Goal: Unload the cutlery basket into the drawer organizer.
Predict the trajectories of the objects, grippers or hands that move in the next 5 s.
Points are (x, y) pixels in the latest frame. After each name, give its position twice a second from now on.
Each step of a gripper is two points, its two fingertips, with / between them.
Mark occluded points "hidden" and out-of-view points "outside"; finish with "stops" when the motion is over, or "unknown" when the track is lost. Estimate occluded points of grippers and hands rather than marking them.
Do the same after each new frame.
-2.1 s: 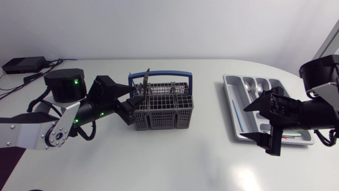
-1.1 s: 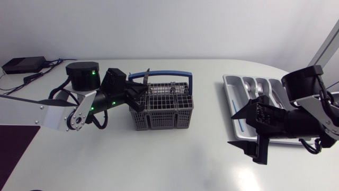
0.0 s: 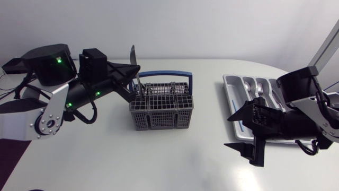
metal table knife: (137, 75) (133, 71) (147, 78) (167, 76) (175, 79) (177, 83) (190, 83) (235, 81) (279, 79) (286, 85) (283, 94)
robot's left gripper: (141, 71)/(141, 71) (136, 62)/(136, 62) (152, 73)/(152, 73) (176, 72)/(176, 72) (182, 74)/(182, 74) (185, 76)/(185, 76) (166, 45)/(182, 52) (125, 35)/(143, 39) (113, 46)/(132, 54) (104, 59)/(123, 67) (101, 58)/(121, 66)
robot's right gripper: (224, 147)/(228, 121) (215, 138)/(222, 111) (194, 131)/(199, 104) (182, 140)/(182, 116) (176, 139)/(174, 125) (175, 135)/(175, 134) (188, 126)/(188, 125) (251, 104)/(252, 104) (283, 101)/(284, 101) (292, 104)/(293, 104) (288, 114)/(288, 114)

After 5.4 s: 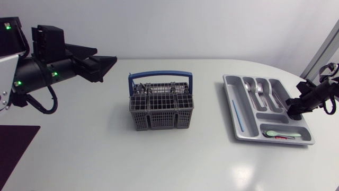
gray cutlery basket with blue handle: (162, 103) (162, 103) (162, 103) (162, 103) (162, 103) (162, 103) (162, 103) (165, 105) (170, 109) (170, 114) (171, 117)
blue chopstick: (134, 93) (134, 93) (134, 93) (134, 93) (134, 93) (134, 93) (134, 94) (136, 98) (147, 111) (167, 127) (179, 137)
small metal spoon: (142, 98) (142, 98) (142, 98) (142, 98) (142, 98) (142, 98) (143, 98) (145, 101) (154, 112) (168, 125) (176, 134)
small white plastic spoon: (140, 98) (140, 98) (140, 98) (140, 98) (140, 98) (140, 98) (140, 98) (140, 98) hidden hidden (178, 134)
robot's left gripper: (99, 55)/(120, 64) (98, 55)/(118, 65) (116, 82)/(133, 94) (127, 99)/(142, 111) (113, 78)/(130, 90) (115, 81)/(119, 83) (140, 81)/(141, 81) (143, 95)/(143, 95) (140, 107)/(140, 107) (157, 135)/(157, 135) (144, 113)/(144, 113)
robot's right gripper: (287, 116)/(288, 116) (282, 95)/(298, 93) (212, 97)/(226, 87) (188, 103)/(202, 94) (190, 94)/(205, 84) (191, 115)/(193, 112) (180, 129)/(181, 129) (191, 117)/(191, 117) (197, 105)/(197, 105) (187, 97)/(187, 97) (188, 87)/(188, 87)

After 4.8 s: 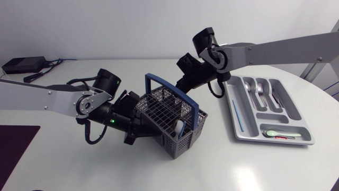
gray cutlery basket with blue handle: (171, 117) (171, 117) (171, 117) (169, 114) (166, 110) (163, 105) stops
blue chopstick: (179, 137) (180, 137) (181, 137) (183, 131) (186, 121) (188, 112) (189, 108) stops
small metal spoon: (176, 134) (177, 133) (177, 133) (178, 128) (179, 120) (180, 112) (180, 109) stops
small white plastic spoon: (178, 134) (179, 133) (180, 133) (181, 128) (182, 120) (183, 111) (184, 108) stops
robot's left gripper: (161, 138)/(161, 138) (129, 98)/(129, 98) (141, 99)/(141, 99) (140, 106)/(140, 106) (135, 105)/(135, 105) (130, 99)/(130, 99) (119, 87)/(119, 87) (132, 93)/(132, 93) (138, 100)/(138, 100) stops
robot's right gripper: (176, 91)/(176, 91) (210, 98)/(210, 98) (207, 125)/(207, 125) (200, 111)/(200, 111) (192, 92)/(192, 92) (199, 93)/(199, 93) (212, 94)/(215, 91) (191, 105)/(198, 98) (189, 103)/(195, 98) (190, 101)/(191, 100) (192, 98)/(193, 98)

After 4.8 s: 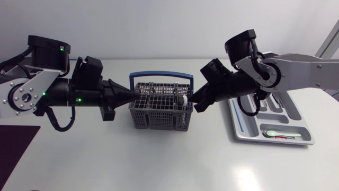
blue chopstick: (189, 108) (207, 93) (241, 95) (253, 106) (249, 111) (245, 114) (243, 115) stops
robot's left gripper: (140, 101)/(140, 101) (143, 101)/(144, 102) (154, 105)/(154, 105) (156, 107)/(156, 107) (157, 108)/(157, 108) (162, 111)/(162, 111) (164, 110)/(164, 110) (161, 116)/(162, 116) (159, 117)/(159, 117) (153, 114)/(154, 117) (151, 114)/(153, 117)
robot's right gripper: (190, 101)/(190, 101) (203, 80)/(203, 80) (255, 81)/(255, 81) (257, 99)/(257, 99) (246, 100)/(246, 100) (239, 101)/(239, 101) (231, 92)/(243, 89) (196, 94)/(207, 87) (182, 105)/(191, 100) (177, 104)/(185, 99) (175, 104)/(181, 100)

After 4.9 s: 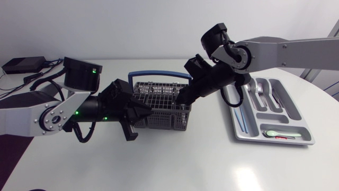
small metal spoon: (179, 109) (178, 109) (177, 108) (179, 102) (176, 92) (231, 64) (279, 105) (281, 120) (284, 134) (285, 137) (286, 137)
small white plastic spoon: (182, 110) (182, 109) (182, 108) (186, 106) stops
robot's left gripper: (152, 113)/(153, 117) (151, 114)/(153, 118) (151, 113)/(153, 117) (151, 114)/(152, 118) (150, 116)/(152, 120) (157, 108)/(159, 111) (174, 105)/(177, 108) (180, 102)/(182, 105) (185, 98)/(188, 101) (188, 95)/(191, 98) (181, 94)/(189, 99)
robot's right gripper: (176, 104)/(182, 100) (175, 103)/(179, 101) (177, 101)/(177, 101) (177, 92)/(177, 92) (172, 85)/(172, 85) (232, 64)/(232, 64) (277, 102)/(277, 102) (286, 118)/(286, 118) (282, 128)/(285, 127) (282, 120)/(300, 115) (287, 120)/(306, 114)

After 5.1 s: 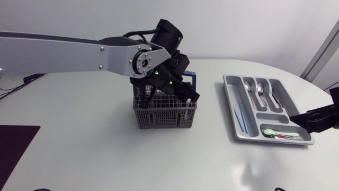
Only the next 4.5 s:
small white plastic spoon: (188, 106) (188, 106) (188, 106) (188, 103) (190, 97) (186, 92) (182, 88) (171, 107) (165, 123) (174, 137)
robot's left gripper: (182, 95)/(190, 100) (183, 96)/(192, 100) (187, 98)/(192, 101) (189, 101)/(190, 102) (193, 98)/(193, 98) (198, 70)/(198, 70) (183, 86)/(183, 86) (169, 108)/(169, 108) (162, 125)/(162, 125) (169, 139)/(169, 139)
robot's right gripper: (287, 120)/(306, 114) (286, 121)/(304, 116) (285, 122)/(303, 117) (285, 123)/(303, 117) (286, 121)/(305, 114) (272, 108)/(290, 97) (242, 107)/(254, 90) (222, 122)/(230, 98) (207, 148)/(210, 114) (188, 159)/(187, 129)

